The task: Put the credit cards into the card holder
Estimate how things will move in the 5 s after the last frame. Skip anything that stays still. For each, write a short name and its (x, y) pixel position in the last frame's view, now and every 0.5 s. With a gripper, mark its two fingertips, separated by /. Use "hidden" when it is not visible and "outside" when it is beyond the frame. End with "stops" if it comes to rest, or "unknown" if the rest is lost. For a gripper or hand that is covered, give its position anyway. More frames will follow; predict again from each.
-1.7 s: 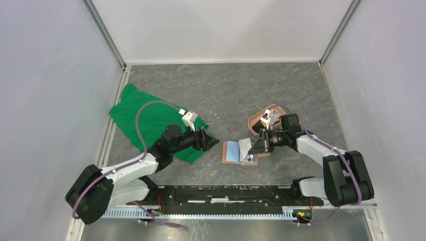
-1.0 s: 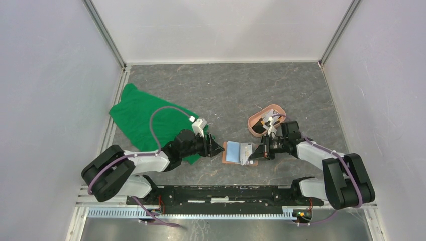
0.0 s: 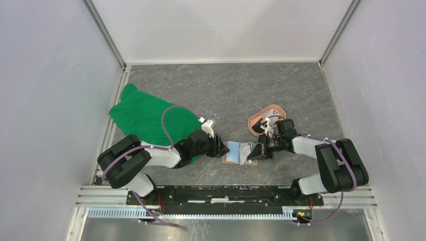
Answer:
robot's left gripper: (223, 148)/(228, 149) (224, 149)/(227, 150) (225, 149)/(226, 150) (226, 150)/(226, 150) (226, 150)/(226, 150) (226, 150)/(227, 150) (226, 143)/(232, 144) (241, 140)/(245, 140) (240, 140)/(248, 140) stops

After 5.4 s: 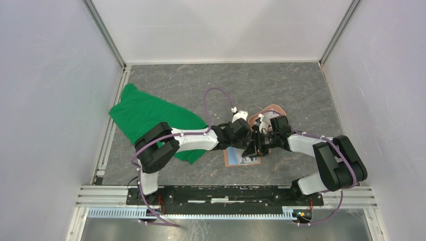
robot's left gripper: (237, 141)/(245, 143) (236, 141)/(244, 143) (237, 136)/(245, 138) (215, 136)/(229, 142) (222, 152)/(232, 155) (225, 157)/(233, 158) (226, 158)/(234, 158) (225, 153)/(232, 153) (228, 154)/(235, 154) (228, 154)/(235, 154) (226, 149)/(232, 149)
robot's right gripper: (242, 155)/(246, 156) (245, 152)/(249, 152) (250, 147)/(250, 147) (248, 148)/(248, 148) (248, 151)/(248, 151) (246, 153)/(246, 153) (244, 153)/(244, 153) (245, 149)/(245, 149) (240, 152)/(240, 152) (239, 151)/(239, 151) (242, 147)/(242, 145)

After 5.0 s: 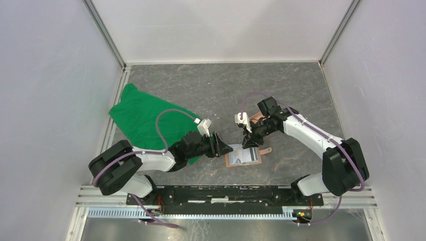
silver credit card: (236, 154) (236, 154) (236, 154) (236, 154) (236, 154) (236, 154) (238, 153) (243, 152) (252, 151) (255, 150) (257, 150)
robot's left gripper: (226, 149)/(232, 149) (226, 155)/(231, 154) (228, 155)/(231, 155) (229, 156)/(232, 155) (229, 156)/(233, 155) (229, 156)/(233, 155) (232, 155)/(236, 154) (236, 153)/(239, 152) (244, 148)/(247, 148) (251, 147)/(254, 146) (252, 149)/(256, 148)
robot's right gripper: (242, 147)/(242, 145) (244, 154)/(244, 152) (245, 156)/(245, 155) (245, 156)/(245, 156) (245, 156)/(245, 156) (244, 156)/(244, 156) (244, 156)/(244, 156) (247, 155)/(247, 155) (252, 149)/(252, 148) (256, 145)/(256, 143) (258, 141)/(259, 139)

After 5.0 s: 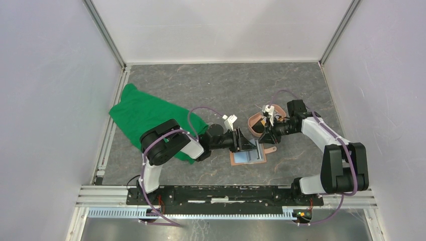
robot's left gripper: (253, 149)/(256, 148) (253, 149)/(256, 148) (249, 139)/(253, 139) (235, 130)/(243, 134) (211, 114)/(223, 117) (209, 129)/(220, 131) (209, 132)/(220, 134) stops
robot's right gripper: (258, 141)/(259, 140) (256, 146)/(256, 144) (258, 148)/(258, 147) (257, 143)/(257, 142) (266, 116)/(271, 104) (265, 119)/(272, 110) (262, 124)/(271, 114) (260, 122)/(270, 112) (263, 122)/(272, 112) (265, 118)/(274, 109) (263, 121)/(272, 112)

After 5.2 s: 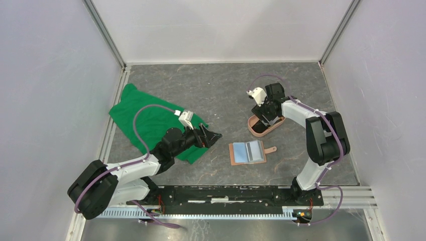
black credit card: (260, 125) (262, 124) (264, 124) (265, 123) (267, 122) (268, 122) (268, 122) (269, 122) (267, 122) stops
robot's left gripper: (210, 132)/(221, 134) (210, 132)/(221, 134) (210, 133)/(221, 134) (216, 134)/(225, 135) (249, 125)/(254, 125) (269, 124)/(272, 124) (273, 120)/(275, 119) (275, 118)/(278, 118) (271, 118)/(275, 118) (253, 115)/(257, 115) (246, 113)/(255, 114)
robot's right gripper: (263, 121)/(272, 112) (266, 119)/(273, 112) (269, 114)/(275, 108) (273, 111)/(279, 107) (273, 111)/(278, 107) (273, 111)/(278, 107) (273, 111)/(278, 107) (274, 111)/(278, 107) (280, 105)/(286, 100) (271, 112)/(277, 107) (267, 119)/(275, 111)

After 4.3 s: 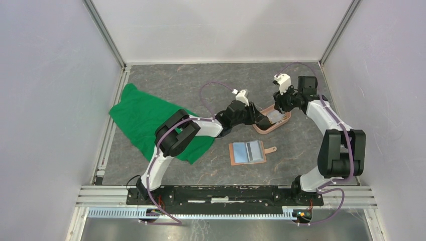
gold credit card: hidden hidden hidden hidden hidden hidden hidden (281, 108) (277, 110) (272, 111) (271, 114)
robot's left gripper: (260, 116)/(263, 116) (249, 115)/(254, 115) (247, 117)/(256, 118) (249, 119)/(257, 121) (249, 120)/(255, 121) (249, 120)/(255, 120) (247, 119)/(254, 119) (246, 118)/(252, 119) (246, 109)/(254, 110) (249, 106)/(256, 112) (252, 108)/(257, 114)
robot's right gripper: (275, 107)/(280, 103) (269, 117)/(277, 110) (268, 120)/(276, 112) (270, 121)/(278, 113) (272, 118)/(278, 113) (276, 111)/(279, 108) (280, 106)/(282, 105) (282, 105)/(282, 105) (278, 106)/(278, 106) (274, 108)/(274, 108) (273, 112)/(274, 110)

